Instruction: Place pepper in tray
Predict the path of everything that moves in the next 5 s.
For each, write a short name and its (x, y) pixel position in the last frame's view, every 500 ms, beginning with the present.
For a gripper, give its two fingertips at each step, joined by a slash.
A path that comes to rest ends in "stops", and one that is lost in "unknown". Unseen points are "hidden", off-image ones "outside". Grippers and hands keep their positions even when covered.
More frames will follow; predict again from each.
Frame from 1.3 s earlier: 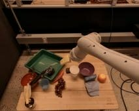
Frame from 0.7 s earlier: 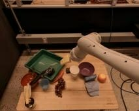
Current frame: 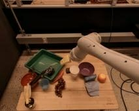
robot's right gripper: (77, 62)/(62, 64) (77, 62)/(62, 64) (77, 62)/(62, 64) (72, 69)/(56, 69) (66, 73)/(51, 72) (66, 75)/(52, 73) (67, 77)/(57, 75) (67, 78)/(58, 75) (66, 76)/(57, 74) (64, 75)/(55, 74) (65, 75)/(53, 74)

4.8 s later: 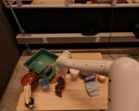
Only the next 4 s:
red chili pepper: (59, 77) (59, 78) (59, 78) (59, 79) (58, 76) (55, 69) (52, 58) (52, 61) (52, 65)
robot's right gripper: (65, 75)/(54, 74) (66, 76)/(54, 74) (67, 76)/(56, 74) (63, 76)/(58, 75) (61, 74)/(56, 74) (59, 65)/(54, 64) (55, 52)/(50, 52) (56, 58)/(51, 57) (58, 61)/(48, 61)

